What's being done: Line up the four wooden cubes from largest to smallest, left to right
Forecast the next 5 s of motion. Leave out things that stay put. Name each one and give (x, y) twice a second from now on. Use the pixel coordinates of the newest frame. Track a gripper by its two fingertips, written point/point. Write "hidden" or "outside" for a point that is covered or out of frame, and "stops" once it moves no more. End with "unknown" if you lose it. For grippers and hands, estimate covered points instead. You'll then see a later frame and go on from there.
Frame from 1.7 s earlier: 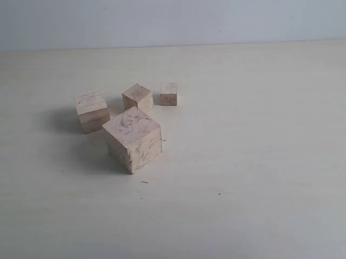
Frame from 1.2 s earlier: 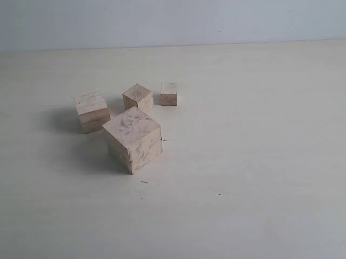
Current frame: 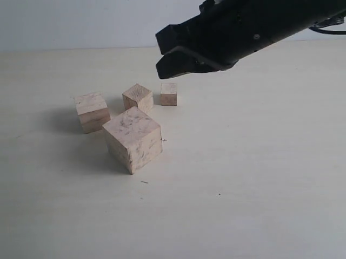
largest wooden cube: (133, 139) (133, 139) (133, 139) (133, 139) (132, 138) (119, 135) (97, 131) (126, 128) (132, 129) (136, 129) (135, 124)
robot's right gripper: (159, 71)/(159, 71) (92, 82)/(118, 71) (102, 123)/(143, 94) (105, 131)/(144, 105) (117, 147)/(148, 123) (88, 134)/(123, 112) (105, 154)/(110, 116) (125, 143)/(120, 108) (126, 149)/(124, 117) (136, 143)/(135, 112) (136, 143)/(135, 112)

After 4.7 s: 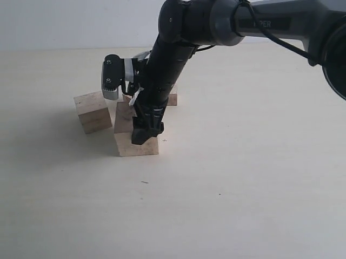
largest wooden cube: (136, 128) (134, 122) (135, 117) (132, 126) (133, 129) stops
robot's right gripper: (136, 143)/(135, 112) (133, 138)/(134, 107) (132, 131)/(135, 99) (131, 139)/(131, 108) (131, 139)/(132, 109) (132, 140)/(134, 105) (96, 103)/(108, 69) (48, 96)/(70, 65) (38, 90)/(75, 62) (39, 77)/(88, 60) (64, 102)/(107, 83)

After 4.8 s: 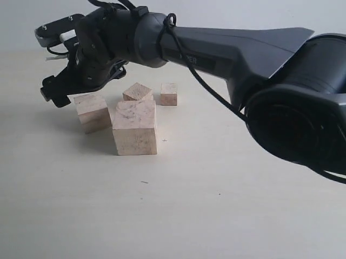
second-largest wooden cube: (93, 112) (93, 112) (96, 108) (131, 101) (166, 95) (201, 88) (194, 101) (186, 115) (177, 129) (172, 132) (170, 132)
robot's right gripper: (59, 99)/(103, 79) (68, 108)/(110, 89) (76, 105)/(105, 90) (77, 17)/outside outside (196, 89)/(199, 65) (195, 99)/(194, 75) (185, 103)/(183, 80) (181, 133)/(174, 112) (176, 136)/(168, 115) (175, 135)/(168, 115)

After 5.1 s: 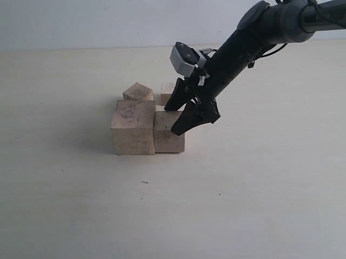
robot's right gripper: (175, 135)/(169, 115) (176, 129)/(171, 108) (202, 125)/(205, 110) (187, 129)/(193, 117) (189, 129)/(195, 116) (169, 55)/(182, 49) (131, 52)/(148, 42) (125, 74)/(145, 58) (121, 76)/(142, 60) (123, 89)/(143, 74) (121, 86)/(142, 71)

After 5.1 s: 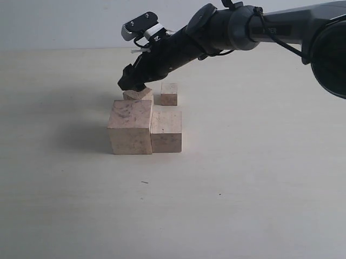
second-smallest wooden cube: (138, 99) (138, 99) (140, 97) (142, 75) (191, 58) (220, 75) (214, 96) (209, 109) (204, 122) (199, 125) (199, 125)
robot's right gripper: (121, 86)/(142, 72) (123, 93)/(143, 78) (126, 94)/(141, 83) (122, 71)/(137, 59) (180, 62)/(189, 45) (217, 58)/(219, 43) (205, 89)/(206, 73) (198, 120)/(196, 105) (196, 127)/(193, 112) (193, 123)/(191, 108) (193, 123)/(191, 108)

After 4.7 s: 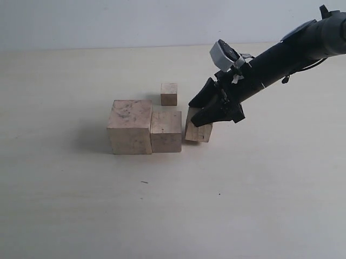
second-smallest wooden cube: (199, 125) (199, 125) (200, 126) (200, 126) (200, 126) (202, 128) (199, 131) (198, 133) stops
robot's right gripper: (193, 123)/(191, 108) (193, 123)/(191, 108) (193, 123)/(192, 109) (193, 123)/(192, 110) (192, 122)/(193, 109) (194, 124)/(193, 111) (191, 124)/(190, 111) (191, 130)/(190, 116) (189, 129)/(189, 112) (218, 119)/(223, 109) (221, 134)/(221, 134)

